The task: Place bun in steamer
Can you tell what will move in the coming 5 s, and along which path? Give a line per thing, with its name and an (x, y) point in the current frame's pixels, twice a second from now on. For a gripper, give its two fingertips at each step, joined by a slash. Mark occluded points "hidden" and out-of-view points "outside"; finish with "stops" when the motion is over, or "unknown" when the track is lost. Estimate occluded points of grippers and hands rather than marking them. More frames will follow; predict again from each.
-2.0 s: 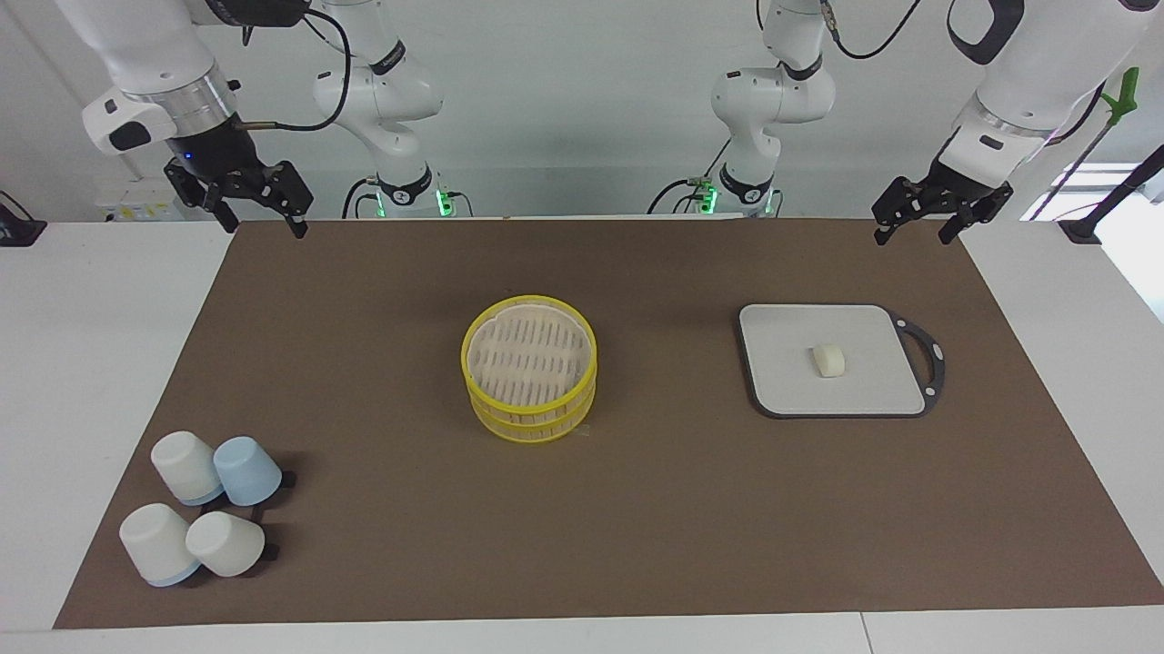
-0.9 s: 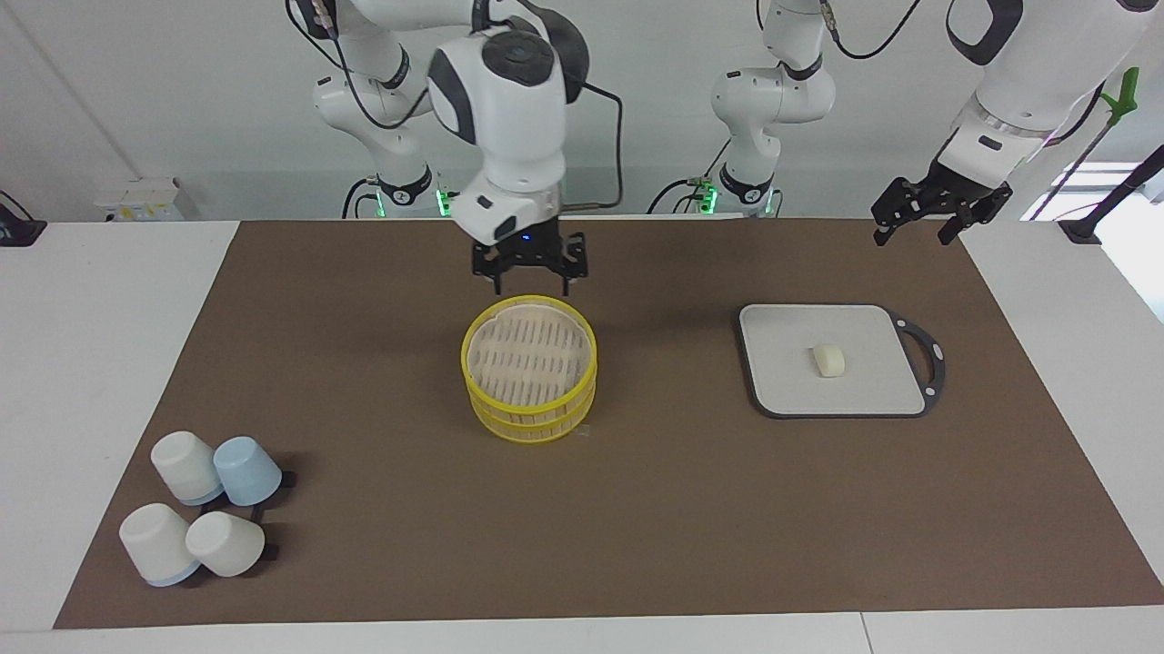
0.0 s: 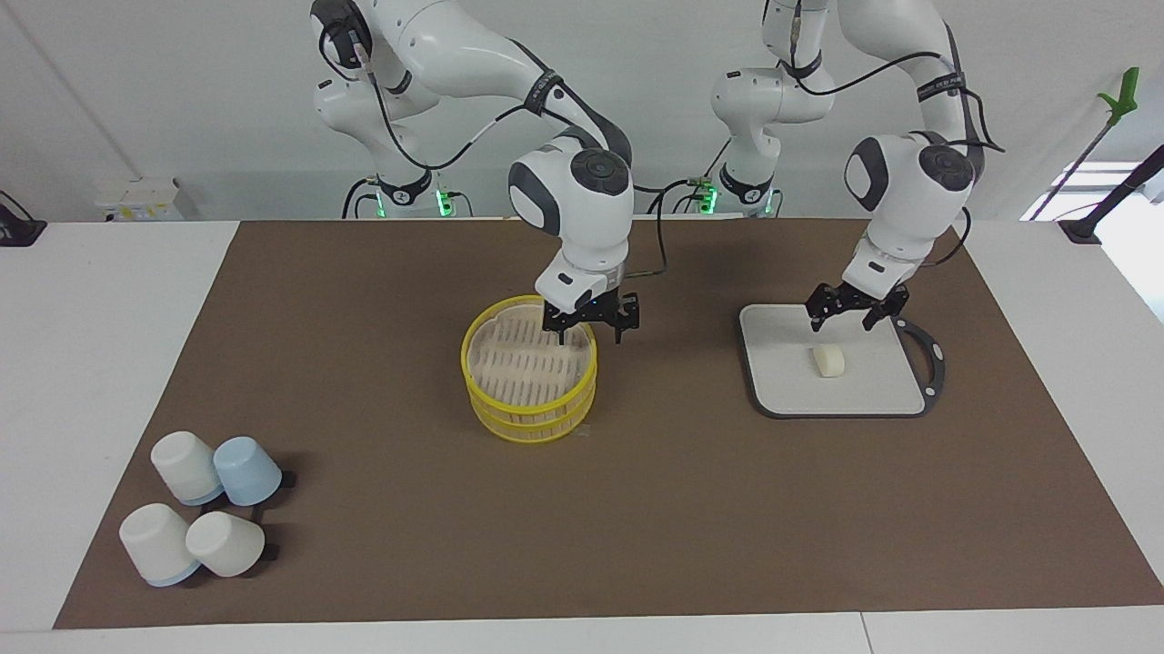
yellow-rimmed steamer lid: (529, 360) (529, 360) (527, 360) (515, 353) (417, 344) (330, 332) (316, 329) (321, 326) (335, 327) (417, 327) (508, 343)
small white bun: (827, 360) (828, 360) (829, 362) (831, 365) (788, 361) (655, 357) (557, 377) (539, 386) (537, 386) (536, 385) hidden
robot's left gripper: (817, 329)/(865, 328) (807, 354)/(852, 352) (808, 362)/(841, 361) (820, 364)/(830, 364) (789, 361)/(801, 360) (633, 353)/(645, 351) (535, 381)/(546, 380) (527, 392)/(544, 389) (525, 379)/(576, 370) (667, 348)/(720, 332) (821, 328)/(876, 314)
robot's right gripper: (563, 343)/(614, 341) (574, 347)/(605, 346) (587, 348)/(594, 347) (581, 345)/(586, 345) (490, 331)/(495, 330) (400, 315)/(406, 314) (391, 309)/(397, 308) (395, 308)/(400, 307) (399, 308)/(404, 307) (487, 300)/(492, 299) (575, 330)/(581, 330)

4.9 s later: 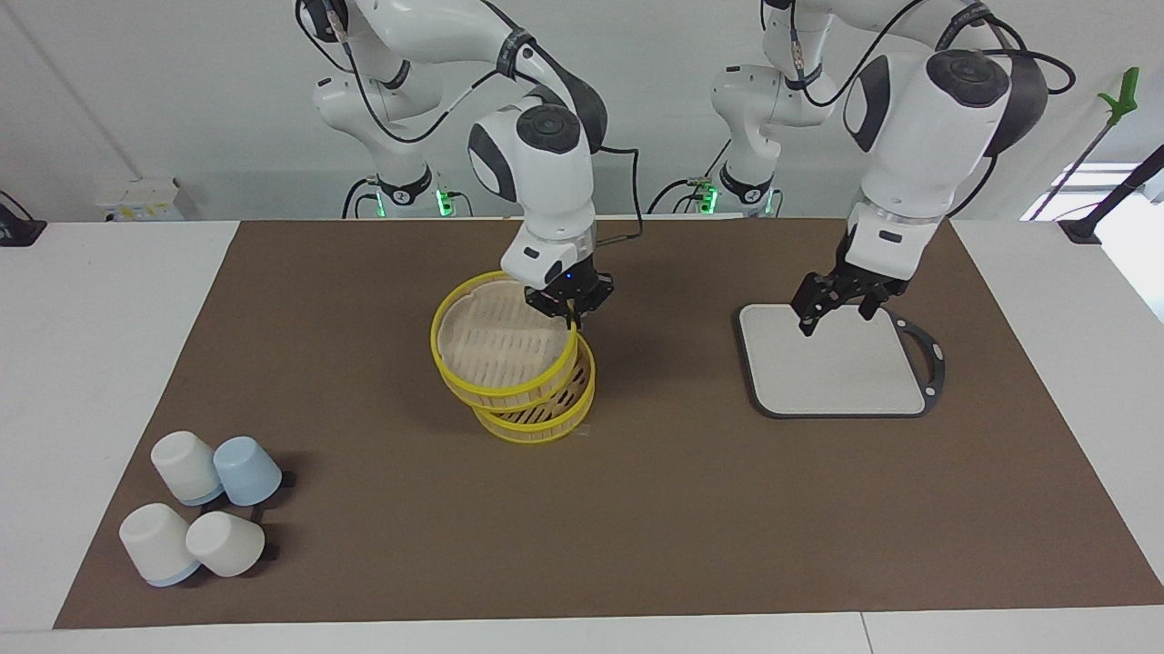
yellow-rimmed steamer lid: (506, 342) (526, 353) stops
robot's left gripper: (812, 331)/(866, 316) (869, 301)/(928, 291) (873, 281)/(931, 273) (879, 268)/(936, 260) (876, 263)/(935, 256) (870, 255)/(928, 249) stops
robot's right gripper: (571, 328)/(576, 327) (588, 345)/(593, 344) (589, 352)/(594, 351) (589, 352)/(594, 351) (585, 354)/(596, 353) (559, 357)/(601, 354) (404, 313)/(463, 320) (335, 269)/(397, 274) (288, 268)/(349, 273) (287, 260)/(348, 264) (247, 259)/(305, 268)

